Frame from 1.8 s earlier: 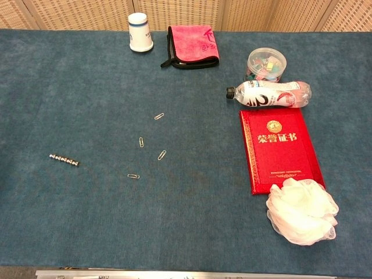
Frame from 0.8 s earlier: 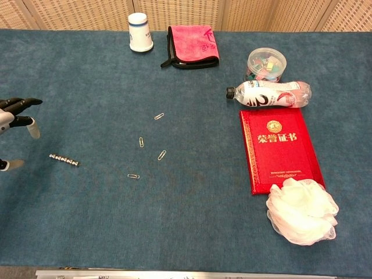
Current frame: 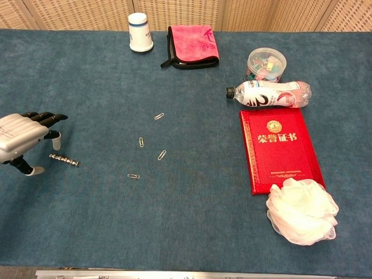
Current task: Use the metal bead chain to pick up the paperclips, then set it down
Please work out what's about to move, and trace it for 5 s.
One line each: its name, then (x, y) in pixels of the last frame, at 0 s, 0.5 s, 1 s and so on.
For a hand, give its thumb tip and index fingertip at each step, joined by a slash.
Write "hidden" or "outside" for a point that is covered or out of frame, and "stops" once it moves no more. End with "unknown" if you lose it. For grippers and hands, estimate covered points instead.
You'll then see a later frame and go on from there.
silver five-fingered robot hand: (44, 170)/(57, 149) (49, 166)/(60, 148) (53, 163)/(62, 149) (55, 162)/(61, 152) (56, 163)/(61, 155) (56, 162)/(60, 156) (56, 163)/(59, 158) (55, 164)/(58, 159) (57, 164)/(58, 159) (57, 163)/(58, 158) (56, 159)/(57, 154)

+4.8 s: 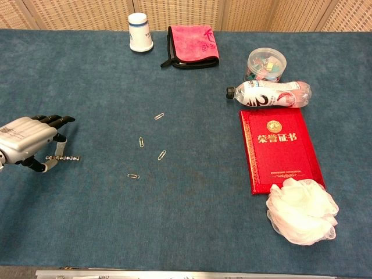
metal bead chain: (63, 158) (61, 153) (60, 150) (60, 149) (67, 150) (82, 155) (102, 154) (112, 151) (116, 157) (118, 163) (119, 164)
silver paperclip: (134, 176) (134, 176) (134, 176) (134, 176) (134, 176) (134, 176) (134, 176) (134, 176) (134, 176) (132, 175) (130, 169)
silver five-fingered robot hand: (57, 160)/(58, 156) (55, 156)/(56, 152) (53, 151)/(55, 147) (52, 151)/(55, 146) (57, 151)/(60, 146) (71, 154)/(74, 150) (91, 153)/(95, 148) (102, 149)/(106, 144) (107, 154)/(111, 150) (109, 161)/(113, 157) (110, 162)/(113, 158)

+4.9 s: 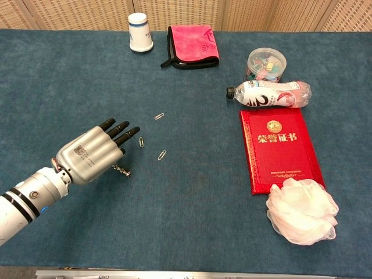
metal bead chain: (118, 168) (122, 153) (125, 140) (125, 136) (127, 130) (130, 120) (138, 115) (144, 113) (149, 113) (152, 114) (156, 131)
silver paperclip: (129, 173) (134, 158) (136, 145) (136, 140) (139, 134) (141, 125) (149, 118) (153, 116) (159, 117) (163, 118) (168, 138)
silver paperclip: (141, 142) (141, 142) (141, 142) (141, 142) (141, 136) (143, 126) (150, 120) (154, 117) (159, 118) (164, 119) (169, 139)
silver paperclip: (159, 116) (159, 116) (159, 116) (159, 116) (159, 116) (159, 116) (159, 116) (160, 116) (164, 117) (163, 120) (169, 139)
silver five-fingered robot hand: (109, 166)/(112, 162) (113, 151)/(116, 147) (115, 139)/(119, 135) (116, 134)/(119, 131) (118, 129)/(122, 125) (121, 119)/(124, 115) (129, 114)/(133, 109) (135, 111)/(138, 108) (140, 112)/(144, 108) (143, 112)/(146, 108) (146, 129)/(150, 125)

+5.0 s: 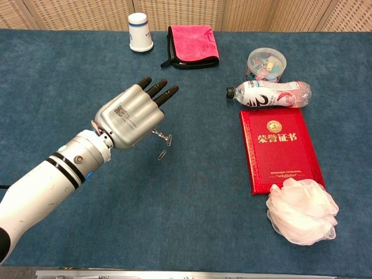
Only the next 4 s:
metal bead chain: (156, 133) (158, 141) (158, 148) (155, 151) (154, 149) (138, 129) (102, 121) (83, 124) (80, 127)
silver paperclip: (168, 139) (169, 147) (169, 153) (166, 155) (166, 154) (151, 134) (115, 124) (95, 127) (92, 131)
silver paperclip: (169, 140) (171, 148) (170, 154) (167, 157) (166, 156) (152, 136) (116, 125) (96, 128) (92, 133)
silver paperclip: (169, 141) (170, 149) (170, 155) (167, 158) (166, 156) (152, 136) (116, 126) (97, 128) (94, 132)
silver paperclip: (162, 155) (162, 155) (162, 155) (162, 155) (163, 150) (149, 130) (112, 120) (94, 124) (92, 128)
silver five-fingered robot hand: (146, 130)/(151, 126) (149, 139)/(152, 135) (149, 146)/(152, 142) (146, 149)/(149, 145) (145, 148)/(148, 144) (128, 128)/(132, 123) (91, 121)/(95, 116) (59, 117)/(71, 94) outside

